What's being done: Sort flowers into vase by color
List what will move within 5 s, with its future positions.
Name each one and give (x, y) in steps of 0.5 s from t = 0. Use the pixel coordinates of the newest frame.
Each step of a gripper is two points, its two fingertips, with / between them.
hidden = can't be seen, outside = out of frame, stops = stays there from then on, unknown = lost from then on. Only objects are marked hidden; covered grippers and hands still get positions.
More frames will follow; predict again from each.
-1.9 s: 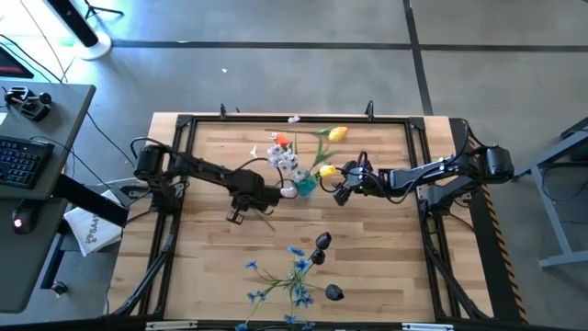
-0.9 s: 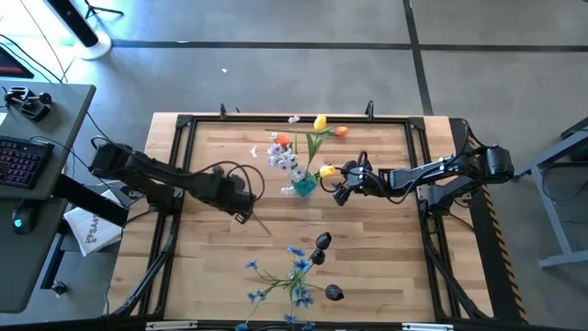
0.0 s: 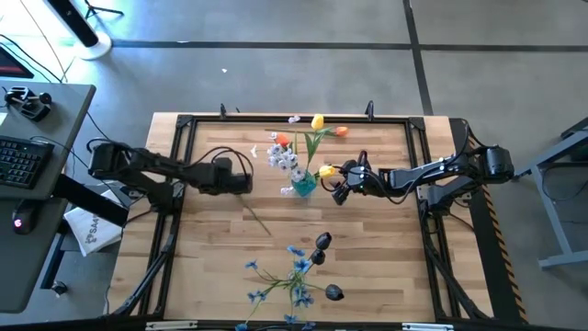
yellow tulip: (322, 176) (322, 176) (326, 195) (352, 227) (351, 226) (344, 221) (332, 213) stops
black tulip: (244, 202) (243, 201) (226, 196) (241, 196) (242, 225) (248, 234) (258, 232) (263, 249) (266, 255) (267, 257) (287, 257)
robot's left gripper: (225, 180)/(239, 181) (225, 185)/(232, 186) (234, 179)/(235, 179) (252, 193)/(252, 193) (251, 219)/(251, 219) (269, 226)/(269, 226) (271, 233)/(271, 234) (277, 253)/(277, 253) (280, 259)/(279, 259) (273, 262)/(273, 262) (293, 255)/(293, 256)
robot's right gripper: (330, 182)/(339, 173) (330, 182)/(339, 173) (327, 198)/(334, 186) (323, 214)/(327, 197) (323, 217)/(326, 199) (354, 199)/(363, 187) (353, 202)/(360, 189) (343, 203)/(350, 191) stops

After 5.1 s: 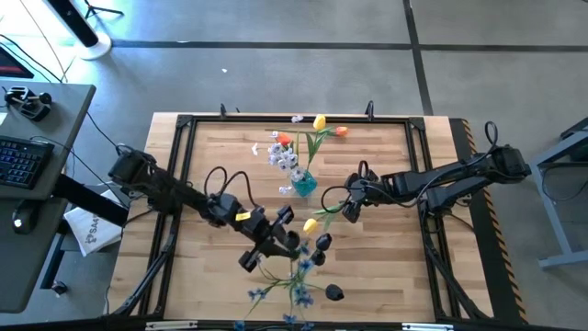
yellow tulip: (328, 215) (328, 217) (328, 218) (328, 220) (334, 221) (323, 220) (305, 214) (308, 214) (311, 214) (314, 210) (317, 199)
robot's left gripper: (297, 254)/(295, 256) (294, 248)/(286, 260) (274, 211)/(273, 225) (274, 217)/(274, 231) (277, 218)/(277, 232) (277, 220)/(276, 234) (275, 221)/(275, 235) (276, 221)/(276, 235) (277, 219)/(277, 234) (276, 220)/(276, 234) (264, 218)/(265, 231)
robot's right gripper: (340, 202)/(348, 190) (340, 202)/(348, 190) (345, 204)/(352, 192) (342, 207)/(348, 194) (357, 212)/(357, 194) (346, 212)/(346, 212) (327, 217)/(327, 217) (338, 210)/(338, 208) (332, 214)/(331, 203) (326, 215)/(326, 213) (327, 206)/(327, 206)

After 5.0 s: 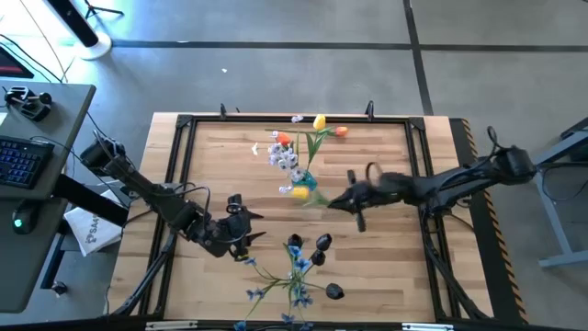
yellow tulip: (317, 199) (345, 151) (304, 145) (302, 152) (300, 158) (301, 162) (309, 162) (311, 165) stops
robot's right gripper: (327, 206)/(327, 206) (338, 162)/(338, 162) (303, 155)/(303, 155) (303, 152)/(303, 152) (295, 159)/(295, 158) (294, 167)/(294, 157) (310, 167)/(312, 155) (337, 170)/(339, 158) (351, 149)/(359, 142) (325, 145)/(334, 140) (335, 140)/(344, 134)

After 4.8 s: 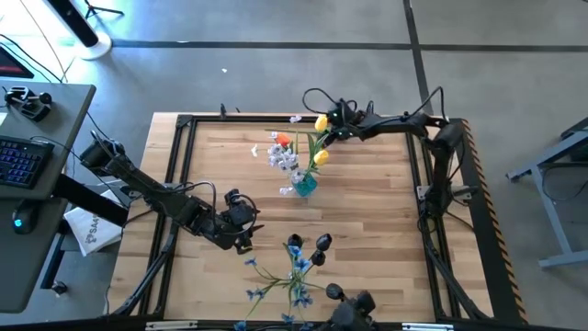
peach-orange tulip: (314, 131) (327, 137) (332, 136) (336, 136) (339, 135) (351, 123) (364, 112) (358, 121) (349, 131) (332, 143) (325, 143)
robot's right gripper: (322, 137)/(332, 132) (353, 141)/(361, 134) (360, 149)/(369, 146) (356, 137)/(370, 140) (359, 134)/(370, 135) (363, 129)/(367, 128) (381, 102)/(385, 99) (373, 106)/(375, 101) (357, 112)/(358, 108) (336, 117)/(336, 112) (326, 120)/(326, 116)

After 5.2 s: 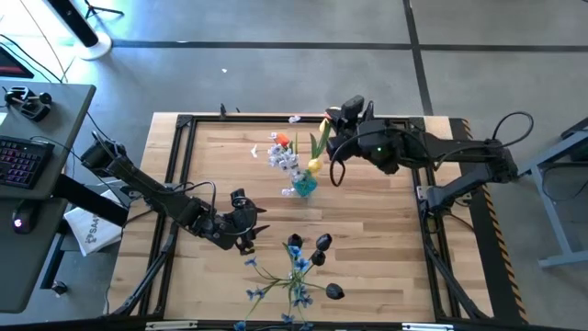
peach-orange tulip: (322, 143) (322, 143) (322, 143) (322, 143) (320, 143) (319, 145) (319, 146) (319, 149) (319, 152) (322, 153) (326, 155)
robot's right gripper: (327, 116)/(327, 112) (329, 112)/(329, 108) (323, 127)/(323, 125) (329, 114)/(329, 113) (325, 115)/(325, 115) (323, 121)/(323, 121) (325, 114)/(325, 113) (325, 120)/(325, 120) (323, 130)/(323, 129) (321, 134)/(321, 120) (325, 136)/(329, 116)

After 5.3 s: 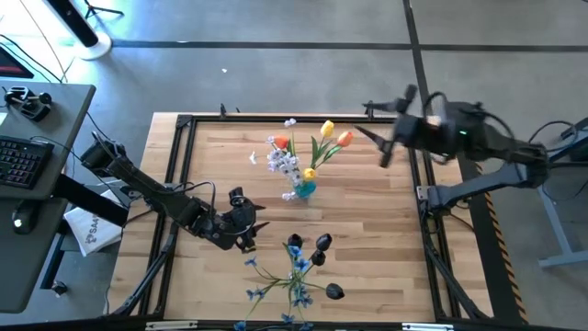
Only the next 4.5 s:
peach-orange tulip: (328, 156) (328, 156) (326, 160) (321, 163) (313, 163) (311, 163) (311, 163) (311, 163) stops
robot's left gripper: (266, 208)/(269, 221) (257, 191)/(263, 203) (258, 187)/(264, 199) (259, 188)/(265, 200) (259, 189)/(265, 201) (259, 190)/(265, 202) (258, 192)/(263, 204) (281, 190)/(285, 203) (298, 176)/(305, 193) (301, 173)/(309, 189)
robot's right gripper: (352, 127)/(359, 107) (345, 171)/(350, 161) (324, 155)/(330, 146) (316, 150)/(316, 150) (298, 154)/(299, 152) (311, 152)/(315, 133) (349, 165)/(349, 142) (344, 202)/(346, 185) (348, 205)/(349, 190) (347, 205)/(349, 189)

